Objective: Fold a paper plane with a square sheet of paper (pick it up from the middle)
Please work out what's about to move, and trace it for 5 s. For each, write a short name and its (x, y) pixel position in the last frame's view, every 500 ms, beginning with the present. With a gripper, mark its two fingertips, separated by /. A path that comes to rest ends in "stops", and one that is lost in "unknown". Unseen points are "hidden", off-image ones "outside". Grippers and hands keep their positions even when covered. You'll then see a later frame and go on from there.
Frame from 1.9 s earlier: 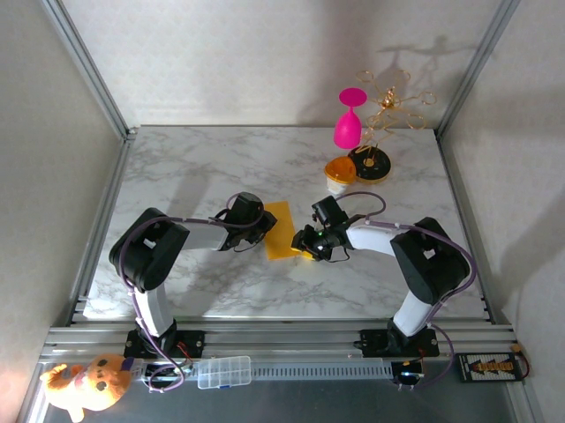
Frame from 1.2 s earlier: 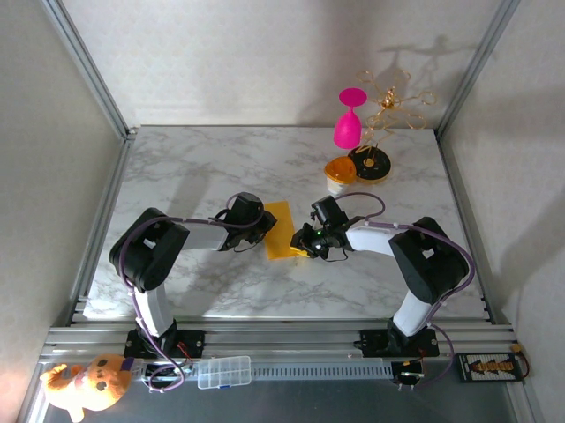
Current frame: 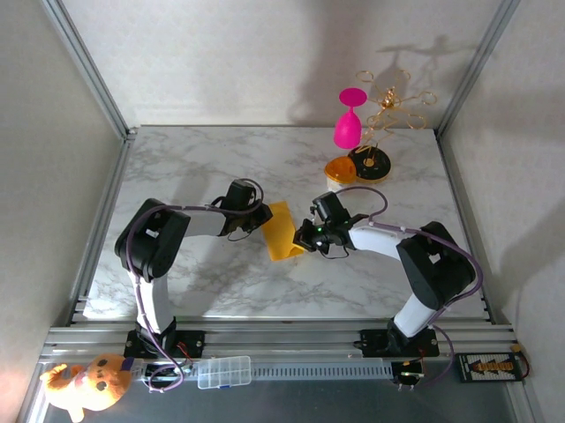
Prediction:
robot's left gripper: (268, 217)/(270, 215) (269, 217)/(271, 216) (270, 217)/(272, 215) (270, 217)/(272, 215) (270, 217)/(272, 215) (270, 217)/(272, 215) (270, 217)/(272, 215) (269, 217)/(272, 215) (252, 201)/(255, 198) (258, 216)/(262, 214) (260, 221)/(263, 218)
robot's right gripper: (294, 243)/(294, 244) (279, 233)/(279, 233) (273, 234)/(274, 234) (272, 236)/(273, 236) (274, 234)/(274, 234) (274, 234)/(275, 234) (275, 236)/(275, 236) (271, 235)/(276, 237) (269, 234)/(276, 236) (268, 233)/(276, 237) (275, 236)/(276, 236)

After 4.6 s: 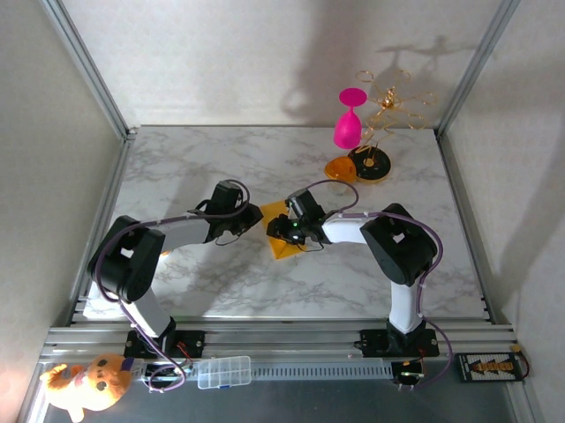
robot's left gripper: (258, 219)/(261, 216) (263, 223)/(265, 221) (271, 231)/(272, 230) (271, 231)/(271, 231) (269, 233)/(269, 233) (271, 231)/(271, 231) (272, 230)/(272, 230) (275, 226)/(277, 225) (282, 246)/(284, 244) (280, 245)/(282, 244) (278, 246)/(279, 245)
robot's right gripper: (269, 234)/(276, 237) (276, 236)/(276, 236) (276, 236)/(276, 236) (276, 236)/(276, 236) (276, 236)/(276, 236) (281, 230)/(281, 230) (284, 234)/(284, 234) stops

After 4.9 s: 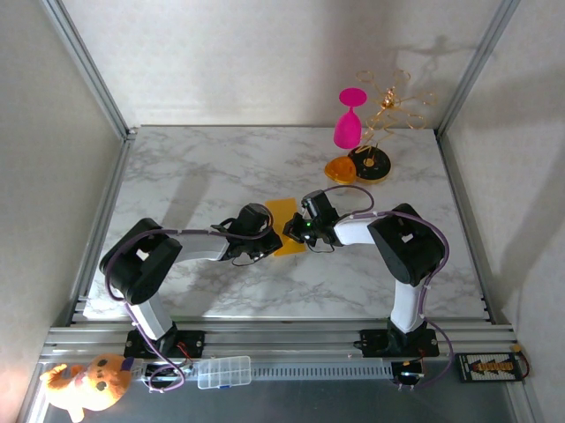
robot's left gripper: (278, 246)/(280, 245) (276, 247)/(277, 247) (277, 247)/(277, 247) (277, 246)/(277, 246) (280, 244)/(282, 243) (278, 249)/(278, 248) (272, 256)/(272, 256) (278, 243)/(278, 243) (273, 250)/(273, 250) stops

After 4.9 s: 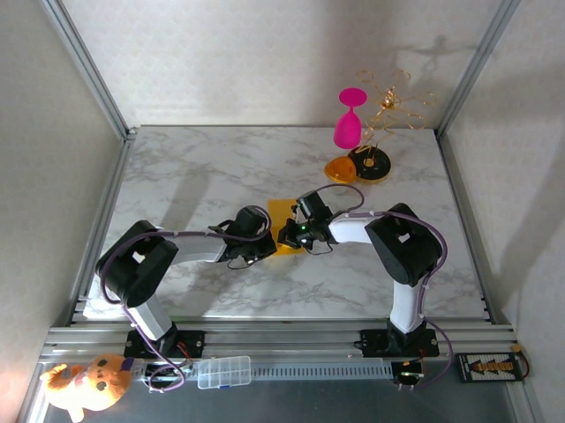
robot's left gripper: (273, 250)/(273, 250) (277, 248)/(277, 248) (275, 253)/(275, 253) (274, 250)/(274, 250) (273, 251)/(273, 251) (273, 251)/(273, 251) (279, 240)/(279, 240) (277, 244)/(277, 244) stops
robot's right gripper: (278, 243)/(279, 243) (278, 243)/(279, 243) (278, 243)/(279, 243) (279, 243)/(279, 243) (280, 240)/(280, 240) (294, 226)/(295, 226) (294, 226)/(295, 226) (290, 222)/(290, 222) (290, 231)/(290, 231) (309, 218)/(309, 218) (297, 227)/(297, 227)

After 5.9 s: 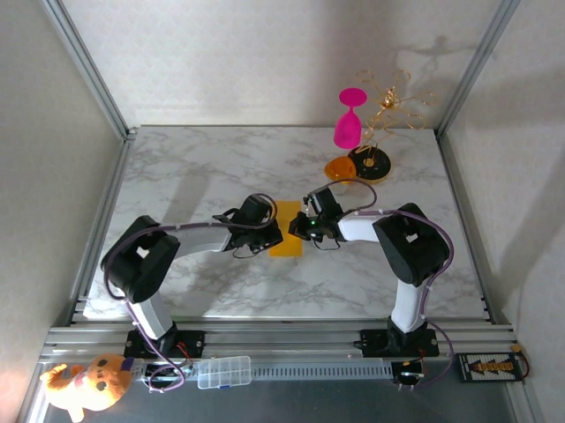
orange sheet of paper: (285, 228) (281, 230) (281, 231) (281, 231) (281, 231) (281, 230) (281, 230) (281, 230) (281, 229) (277, 200) (269, 192)
robot's left gripper: (280, 239)/(280, 239) (278, 248)/(278, 248) (265, 262)/(265, 262) (269, 232)/(273, 231) (272, 230)/(272, 230) (266, 233)/(266, 233) (267, 232)/(267, 232) (267, 232)/(267, 232) (264, 226)/(265, 226) (247, 218)/(261, 205) (260, 213)/(268, 201)
robot's right gripper: (290, 232)/(290, 232) (288, 233)/(288, 233) (286, 234)/(286, 234) (284, 225)/(288, 226) (291, 223)/(299, 227) (291, 230)/(299, 236) (287, 232)/(292, 236) (281, 231)/(284, 234) (282, 233)/(282, 233) (281, 203)/(281, 203) (276, 195)/(276, 196)

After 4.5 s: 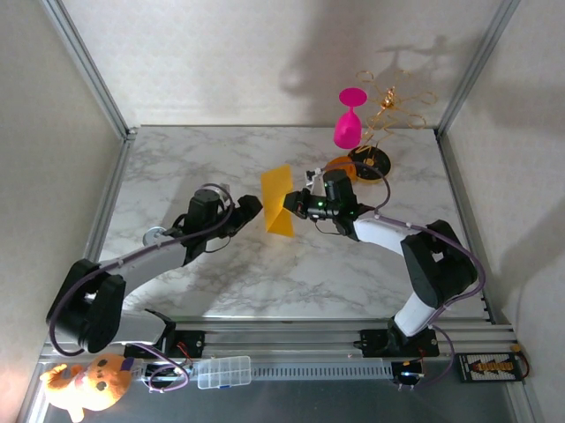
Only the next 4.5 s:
orange sheet of paper: (277, 200) (269, 192) (272, 190) (258, 188) (237, 196) (242, 215) (246, 221) (246, 221) (247, 226) (271, 226)
robot's left gripper: (246, 218)/(260, 205) (260, 213)/(267, 201) (265, 204)/(267, 200) (264, 200)/(264, 200) (234, 198)/(234, 198) (244, 224)/(250, 225) (249, 222)/(264, 219) (198, 220)/(219, 206) (194, 222)/(215, 205) (214, 233)/(235, 215)
robot's right gripper: (281, 204)/(281, 204) (276, 196)/(276, 196) (277, 195)/(277, 195) (290, 190)/(298, 197) (312, 181)/(335, 191) (327, 184)/(351, 196) (313, 196)/(332, 204) (244, 231)/(257, 231) (245, 243)/(258, 241) (267, 235)/(281, 234)

